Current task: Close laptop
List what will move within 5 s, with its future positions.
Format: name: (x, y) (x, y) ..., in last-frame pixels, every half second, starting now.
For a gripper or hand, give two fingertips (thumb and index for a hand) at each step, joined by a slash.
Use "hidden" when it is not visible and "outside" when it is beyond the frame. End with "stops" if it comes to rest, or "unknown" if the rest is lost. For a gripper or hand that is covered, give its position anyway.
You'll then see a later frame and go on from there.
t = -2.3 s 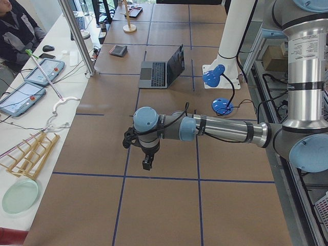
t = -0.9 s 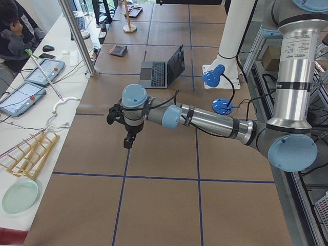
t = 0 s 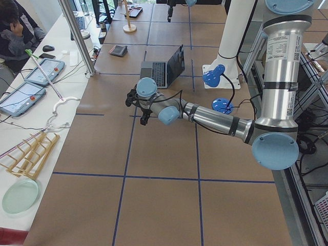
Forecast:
hand on the right: outside outside outside outside outside outside outside outside (37, 39)/(40, 43) (48, 29)/(52, 31) (65, 15)/(69, 14)
robot's left gripper: (146, 122)/(152, 109) (160, 111)/(165, 98) (173, 102)/(178, 90) (181, 97)/(185, 88) (186, 84)/(186, 84) (185, 80)/(185, 80) (189, 76)/(189, 76) (190, 68)/(190, 68) (187, 68)/(187, 68) (186, 67)/(186, 66) (183, 67)/(183, 67)
robot's right gripper: (170, 22)/(170, 20) (178, 31)/(177, 29) (186, 39)/(184, 38) (189, 48)/(188, 48) (189, 51)/(189, 51) (189, 51)/(189, 51) (188, 51)/(188, 51) (186, 50)/(186, 50) (185, 49)/(185, 49) (183, 48)/(183, 48) (179, 47)/(179, 47)

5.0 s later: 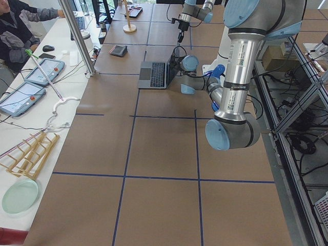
grey laptop: (160, 72) (159, 72) (158, 72) (157, 72) (155, 72) (154, 72) (153, 72) (153, 73) (153, 74) stops
hand on the left: outside outside (30, 28)/(35, 30) (30, 29)/(35, 31) (31, 30)/(36, 31) (23, 25)/(27, 27) (11, 18)/(14, 20) (6, 15)/(9, 17) stops
hand on the right: (65, 15)/(69, 14) (46, 23)/(50, 23) (32, 28)/(36, 30) (32, 29)/(36, 31) (32, 29)/(36, 31) (26, 26)/(27, 29) (17, 23)/(14, 25) (13, 20)/(8, 22) stops
robot's left gripper: (183, 67)/(183, 67) (180, 67)/(180, 67) (179, 66)/(179, 66) (174, 65)/(174, 65) (169, 65)/(170, 65) (165, 65)/(165, 65) (159, 67)/(159, 67) (149, 74)/(149, 74) (142, 85)/(142, 85) (139, 82)/(139, 82) (138, 92)/(138, 83)
robot's right gripper: (179, 47)/(179, 47) (178, 46)/(178, 46) (178, 45)/(178, 45) (175, 44)/(175, 44) (169, 43)/(169, 43) (163, 45)/(163, 45) (156, 48)/(156, 48) (149, 53)/(149, 53) (146, 58)/(146, 58) (144, 55)/(144, 55) (143, 51)/(145, 48)

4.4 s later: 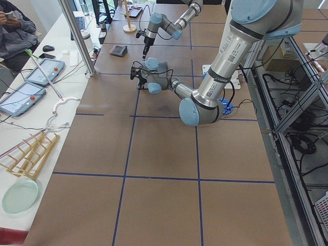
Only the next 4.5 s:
hand on the left: (5, 14)/(8, 16) (5, 14)/(8, 16) (5, 13)/(8, 16) (5, 13)/(8, 16) (5, 13)/(8, 16) (5, 13)/(8, 16) (6, 14)/(9, 17) (9, 15)/(13, 18) (13, 17)/(18, 19) (17, 18)/(22, 20)
hand on the right: (11, 18)/(7, 20) (11, 18)/(7, 20) (11, 18)/(7, 20) (11, 18)/(7, 20) (12, 18)/(7, 20) (12, 18)/(7, 20) (13, 18)/(8, 20) (16, 18)/(11, 21) (19, 19)/(16, 22) (23, 19)/(19, 23)
robot's left gripper: (139, 82)/(139, 82) (138, 90)/(138, 82) (133, 104)/(137, 94) (121, 138)/(129, 125) (141, 166)/(145, 149) (145, 175)/(149, 158) (142, 175)/(147, 157) (141, 174)/(146, 156) stops
robot's right gripper: (144, 56)/(144, 56) (143, 52)/(145, 50) (146, 36)/(147, 30) (152, 14)/(150, 9) (160, 10)/(158, 6) stops

